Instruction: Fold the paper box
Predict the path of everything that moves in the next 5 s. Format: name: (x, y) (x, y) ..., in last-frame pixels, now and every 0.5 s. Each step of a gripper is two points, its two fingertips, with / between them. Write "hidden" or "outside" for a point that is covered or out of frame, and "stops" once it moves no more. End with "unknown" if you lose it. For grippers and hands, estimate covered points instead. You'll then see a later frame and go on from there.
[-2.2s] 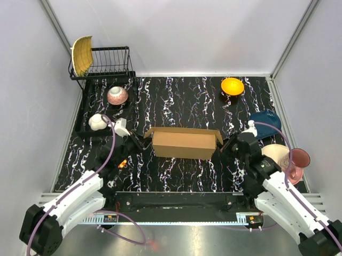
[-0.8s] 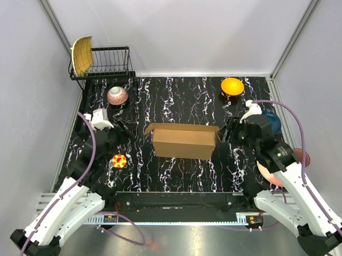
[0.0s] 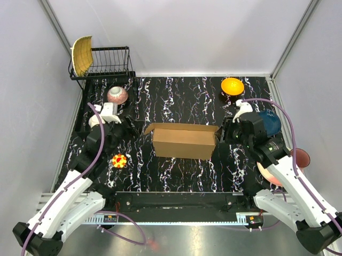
robot's left gripper: (130, 121)/(143, 121) (141, 123)/(151, 126) (143, 125)/(150, 128) (145, 129)/(149, 131) (148, 129)/(148, 130) (149, 129)/(149, 129) (149, 130)/(149, 130) (149, 129)/(149, 129) (148, 128)/(149, 129) (147, 126)/(149, 127) (146, 129)/(149, 130)
robot's right gripper: (216, 133)/(223, 133) (216, 133)/(222, 133) (216, 133)/(221, 133) (215, 133)/(220, 133) (216, 132)/(218, 132) (215, 131)/(215, 131) (213, 129)/(213, 129) (213, 129)/(213, 129) (213, 130)/(213, 130) stops

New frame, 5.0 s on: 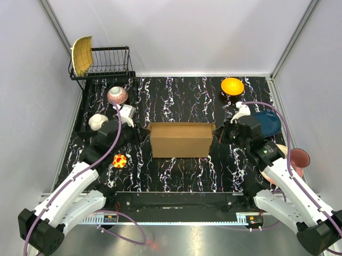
robot's left gripper: (146, 130)/(149, 130) (147, 131)/(147, 131) (149, 127)/(149, 127) (150, 127)/(150, 127) (151, 126)/(151, 126) (150, 127)/(150, 127) (150, 130)/(150, 130) (153, 132)/(153, 132) stops
robot's right gripper: (214, 132)/(214, 132) (213, 132)/(213, 132) (214, 132)/(214, 132) (215, 132)/(215, 132) (215, 132)/(215, 132) (214, 133)/(214, 133) (213, 133)/(213, 133) (214, 133)/(214, 133) (213, 134)/(215, 134) (213, 135)/(221, 135) (215, 130)/(218, 130)

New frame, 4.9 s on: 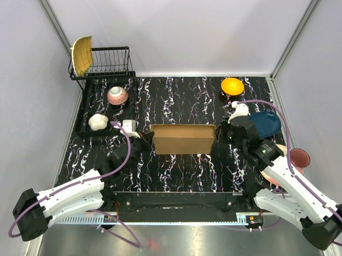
robot's left gripper: (153, 132)/(153, 132) (153, 132)/(153, 132) (152, 133)/(154, 133) (142, 134)/(150, 135) (146, 129)/(154, 130) (150, 128)/(153, 129) (153, 127)/(153, 127) (154, 128)/(154, 128) (155, 131)/(155, 131) (154, 131)/(154, 131) (146, 134)/(154, 134)
robot's right gripper: (215, 130)/(218, 130) (216, 127)/(216, 127) (215, 131)/(215, 131) (215, 131)/(215, 131) (215, 131)/(215, 131) (215, 131)/(215, 131) (215, 131)/(215, 131) (215, 131)/(215, 131) (215, 132)/(215, 132) (215, 136)/(225, 137) (218, 121)/(218, 121)

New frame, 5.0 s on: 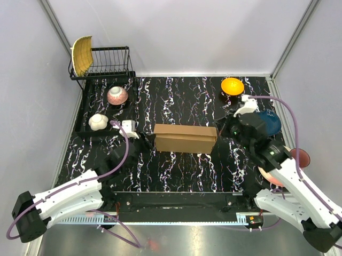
robot's left gripper: (146, 135)/(154, 134) (144, 134)/(154, 133) (145, 132)/(155, 131) (137, 136)/(153, 134) (121, 134)/(137, 131) (156, 119)/(156, 119) (160, 127)/(160, 127) (156, 127)/(156, 127) (147, 124)/(156, 122) (148, 125)/(158, 125) (153, 139)/(154, 140)
robot's right gripper: (215, 121)/(215, 121) (205, 128)/(205, 128) (206, 128)/(206, 128) (194, 133)/(194, 133) (193, 132)/(193, 132) (193, 133)/(193, 133) (193, 133)/(193, 133) (200, 132)/(208, 132) (207, 140)/(220, 142) (205, 138)/(217, 140) (206, 152)/(218, 154)

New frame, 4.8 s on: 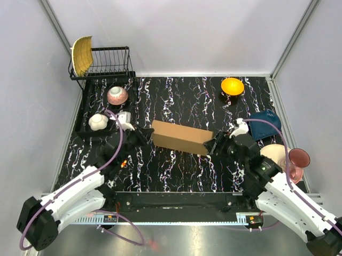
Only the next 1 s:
brown cardboard box: (182, 138) (183, 153) (183, 167)
robot's left gripper: (151, 129)/(153, 129) (132, 141)/(142, 140) (140, 152)/(152, 149)
robot's right gripper: (204, 144)/(215, 145) (211, 151)/(223, 153) (208, 157)/(222, 162)

